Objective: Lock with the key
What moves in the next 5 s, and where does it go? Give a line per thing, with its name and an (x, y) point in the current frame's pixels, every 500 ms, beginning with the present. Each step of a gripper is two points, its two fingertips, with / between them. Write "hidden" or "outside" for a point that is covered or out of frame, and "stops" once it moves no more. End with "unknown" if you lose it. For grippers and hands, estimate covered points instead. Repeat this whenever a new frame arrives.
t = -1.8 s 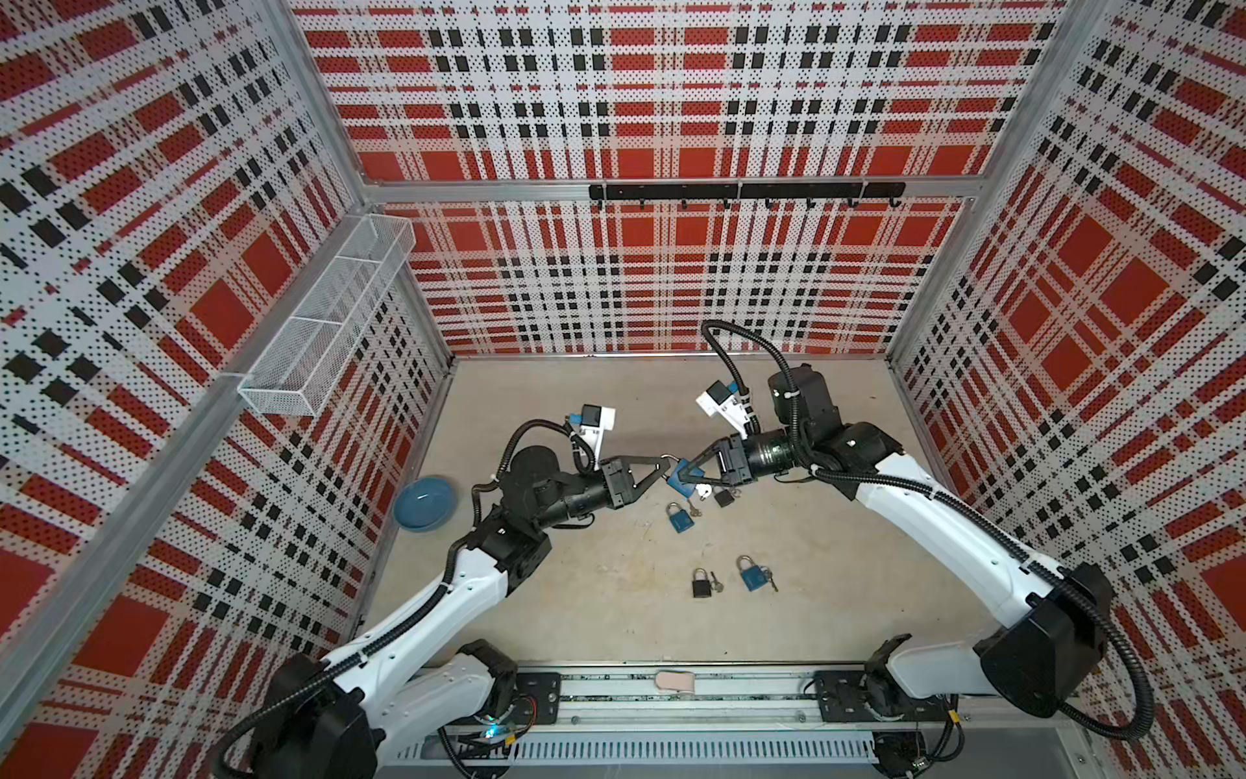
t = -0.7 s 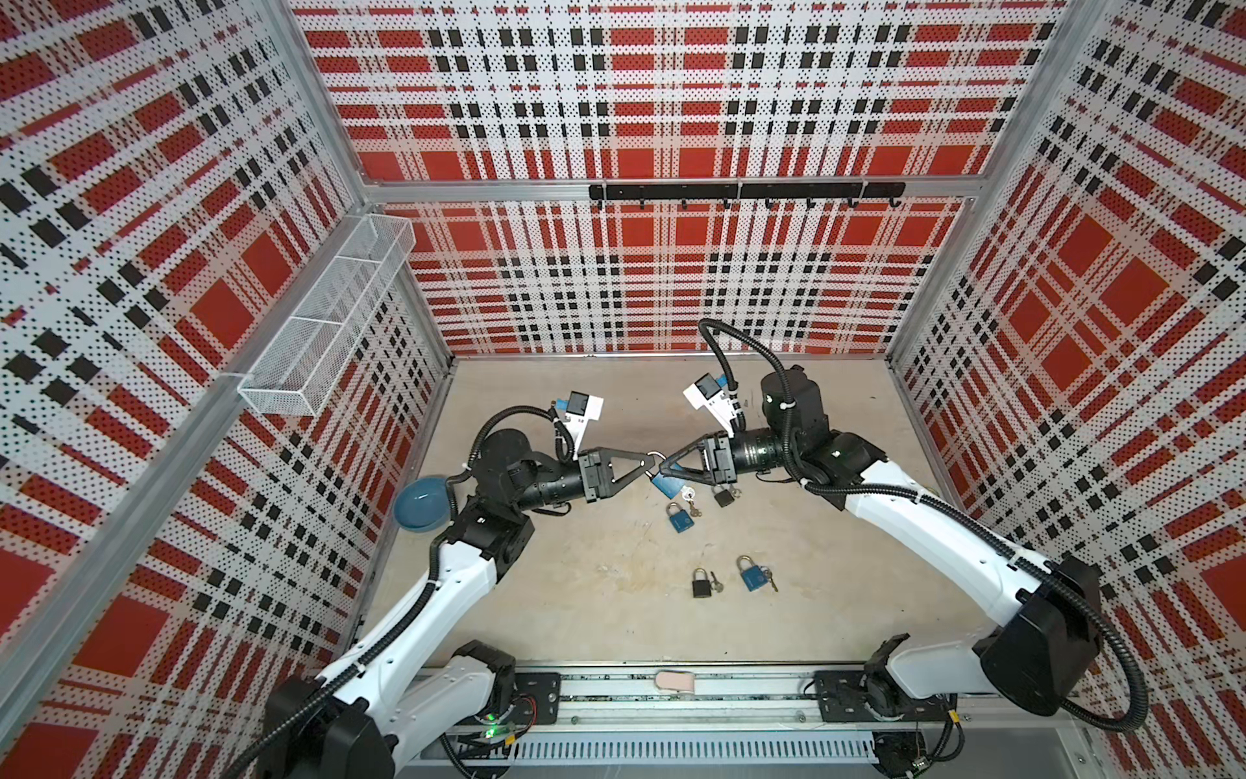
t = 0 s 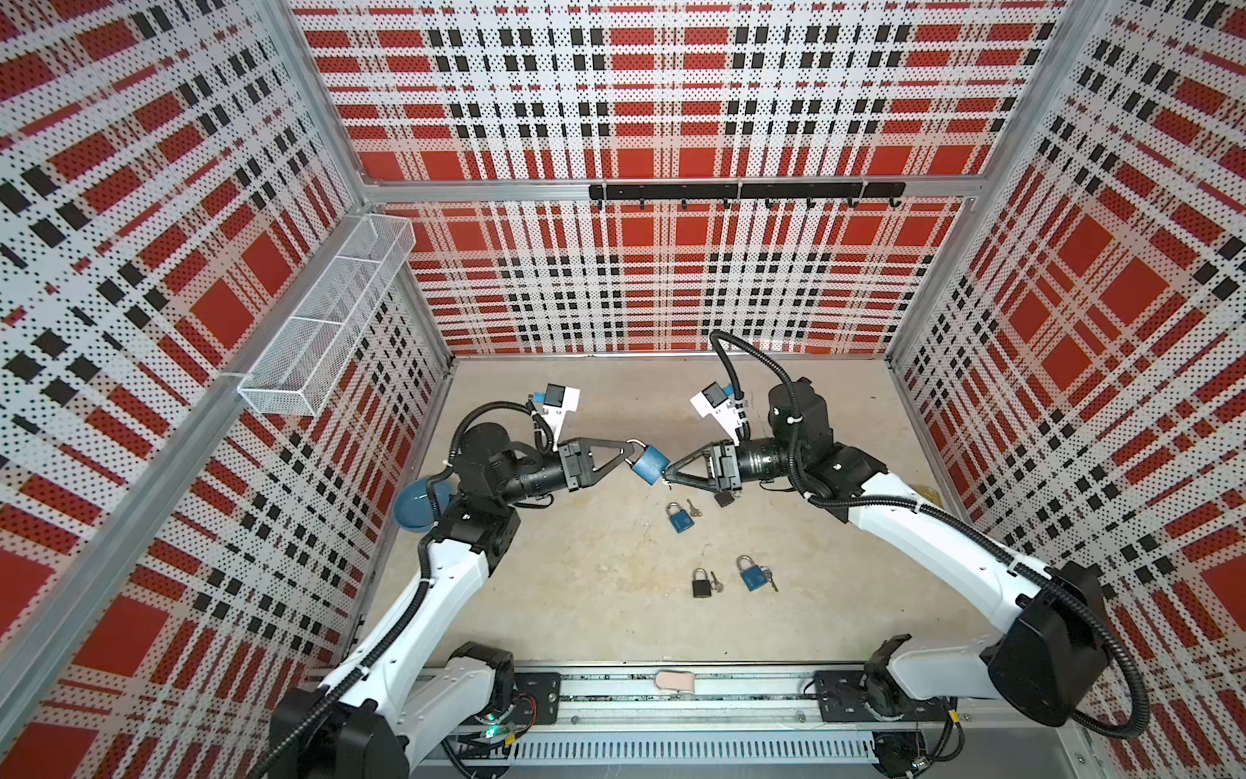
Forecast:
large blue padlock: (646, 460) (646, 458) (646, 458) (650, 456) (650, 456) (632, 451) (632, 470) (638, 511) (630, 522) stops
small silver key: (664, 475) (664, 474) (664, 473) (666, 473) (666, 473) (676, 475) (695, 469) (700, 460) (692, 462) (683, 467) (682, 467)
robot's left gripper: (630, 447)/(631, 447) (630, 445)/(630, 445) (628, 442)/(629, 442) (631, 442)/(632, 442) (631, 441)/(632, 441) (607, 426)/(607, 426) (625, 460)/(626, 459) (630, 496)/(632, 495) (625, 508)/(627, 508) stops
robot's right gripper: (666, 476)/(668, 473) (666, 474)/(667, 473) (665, 473)/(666, 472) (664, 474)/(665, 473) (665, 474)/(665, 474) (676, 496)/(676, 496) (705, 469)/(705, 469) (704, 465)/(704, 465) (697, 466)/(697, 466) (686, 472)/(686, 472) (684, 472)/(684, 472)

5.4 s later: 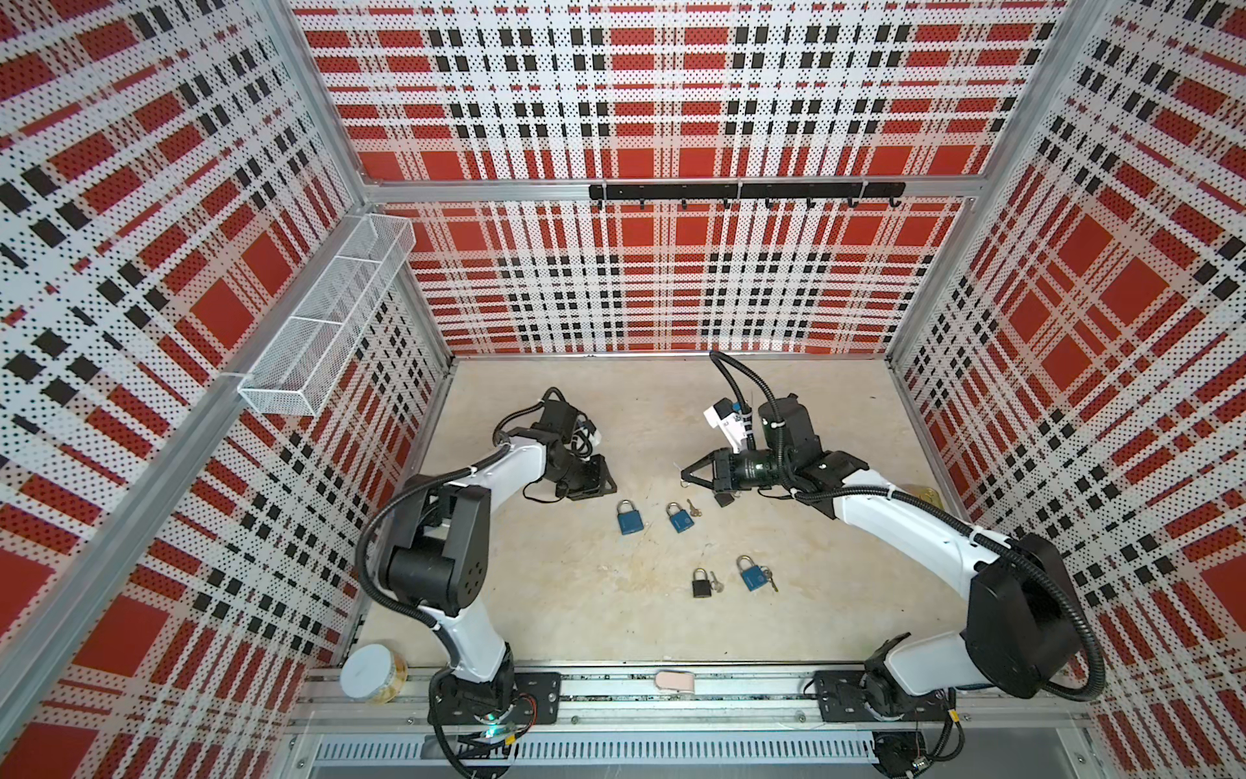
small silver key: (683, 473) (654, 506) (646, 504) (645, 511) stops
robot's left gripper: (604, 492)/(615, 490) (566, 447)/(583, 443) (555, 461)/(575, 457) (558, 466)/(577, 462) (558, 466)/(577, 462) (555, 466)/(575, 461) (564, 451)/(587, 450) (529, 430)/(569, 425) (499, 455)/(542, 452) (506, 460)/(548, 460) (503, 449)/(549, 449)
robot's right gripper: (682, 476)/(682, 476) (657, 509)/(658, 509) (646, 506)/(647, 506) (644, 514)/(645, 514) (641, 515)/(649, 516) (653, 504)/(662, 505) (740, 434)/(758, 433) (821, 439)/(868, 444) (835, 454)/(885, 461) (824, 461)/(872, 466) (811, 450)/(857, 450)

